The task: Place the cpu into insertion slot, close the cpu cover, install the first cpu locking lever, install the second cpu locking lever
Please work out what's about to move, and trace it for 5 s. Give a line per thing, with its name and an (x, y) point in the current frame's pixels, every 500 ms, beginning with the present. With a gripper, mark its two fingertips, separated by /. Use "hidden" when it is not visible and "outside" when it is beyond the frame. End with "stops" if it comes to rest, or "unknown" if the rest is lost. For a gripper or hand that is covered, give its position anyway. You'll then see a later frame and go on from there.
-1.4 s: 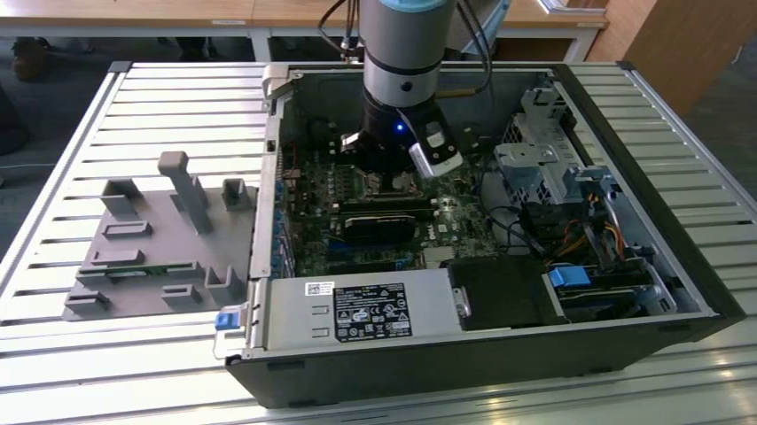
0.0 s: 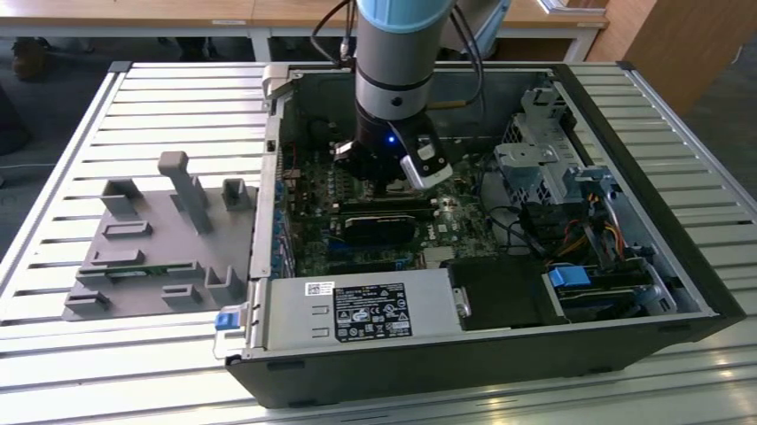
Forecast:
gripper: (379, 201)/(378, 201) (378, 204)/(376, 204) (376, 206)/(375, 206) (376, 206)/(375, 206) (376, 205)/(375, 205) (375, 203)/(374, 203) (371, 203)/(369, 203) (368, 205)/(367, 205) stops

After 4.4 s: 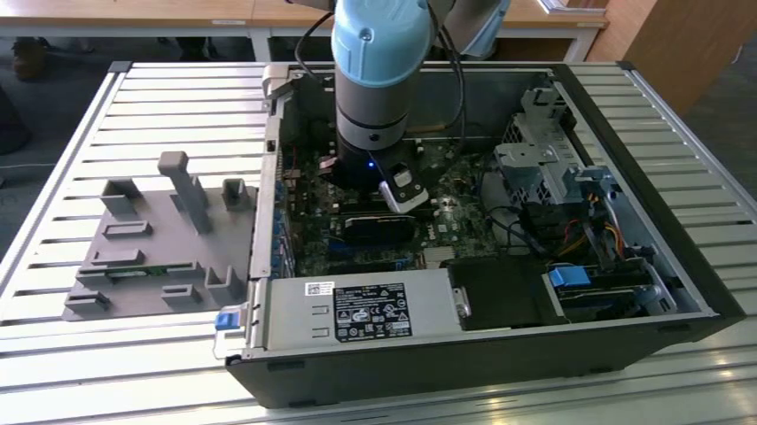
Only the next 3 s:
gripper: (364, 204)/(363, 204) (363, 203)/(362, 203) (363, 203)/(362, 203) (363, 199)/(362, 199) (363, 195)/(362, 195) (363, 190)/(362, 190) (363, 187)/(362, 187)

